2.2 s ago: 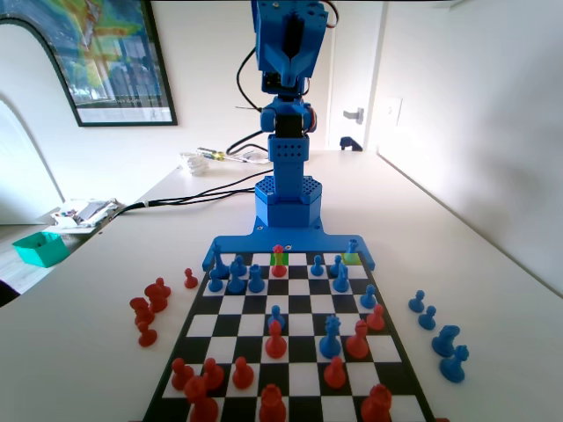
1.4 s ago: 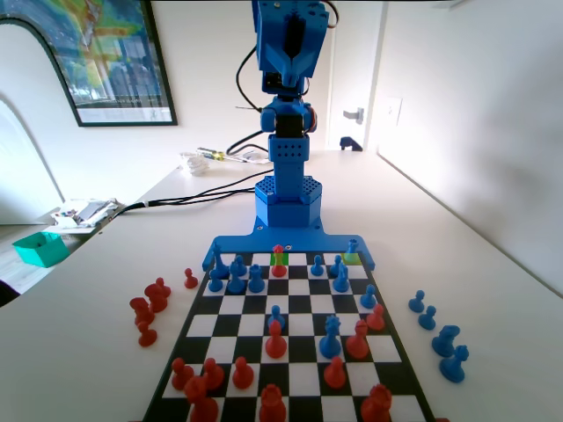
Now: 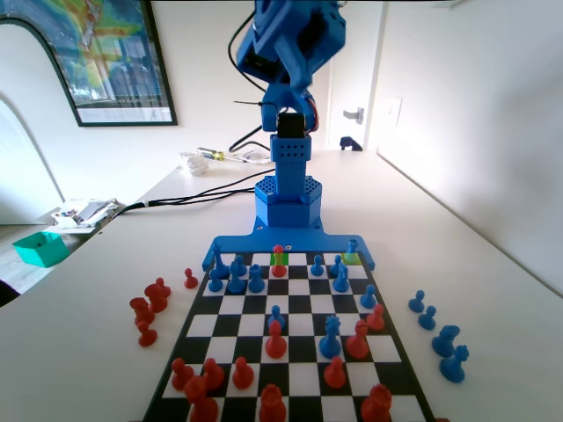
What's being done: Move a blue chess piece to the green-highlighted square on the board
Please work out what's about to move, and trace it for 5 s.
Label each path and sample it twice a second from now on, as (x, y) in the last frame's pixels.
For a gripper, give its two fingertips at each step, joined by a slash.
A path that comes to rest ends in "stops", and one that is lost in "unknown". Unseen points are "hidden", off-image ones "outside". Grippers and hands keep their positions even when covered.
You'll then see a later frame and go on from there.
gripper: (298, 119)/(298, 119) (327, 182)/(327, 182) (342, 216)/(342, 211) (349, 238)/(348, 231) (349, 255)/(348, 246) (350, 259)/(348, 251) (349, 263)/(348, 255) (348, 265)/(347, 258) stops

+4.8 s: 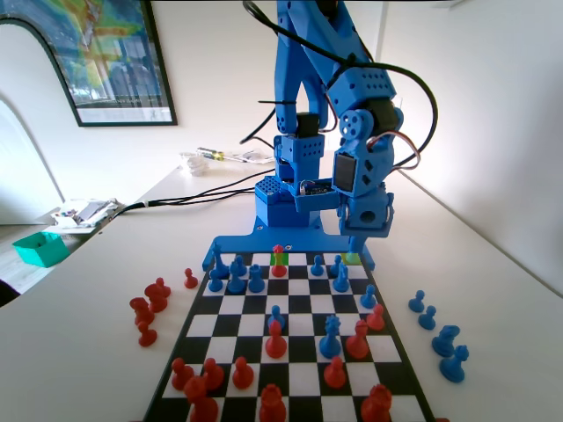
blue chess rook: (353, 251) (349, 243) (327, 228) (293, 227) (283, 235) (278, 244) (279, 250) stops
gripper: (353, 265)/(353, 263) (349, 256)/(348, 254) (325, 241)/(326, 238) (292, 239)/(293, 236) (279, 247)/(281, 244) (276, 259)/(278, 257) (276, 263)/(278, 261) (276, 266)/(282, 259) (270, 258)/(277, 250) (267, 215)/(275, 207) (288, 151)/(288, 151)

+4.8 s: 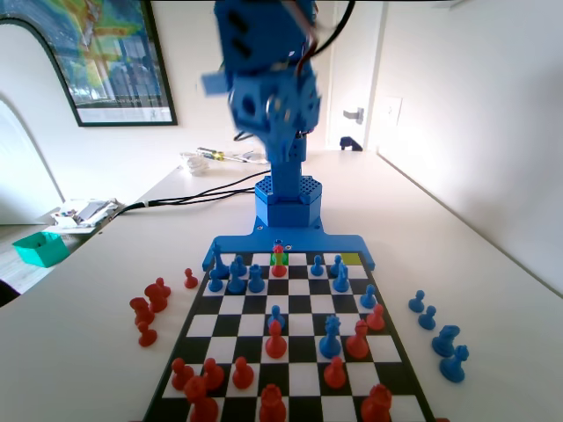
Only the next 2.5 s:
gripper: (277, 184)/(278, 183) (295, 126)/(295, 126) (289, 113)/(289, 113) (284, 104)/(284, 104) (283, 104)/(283, 104) unknown

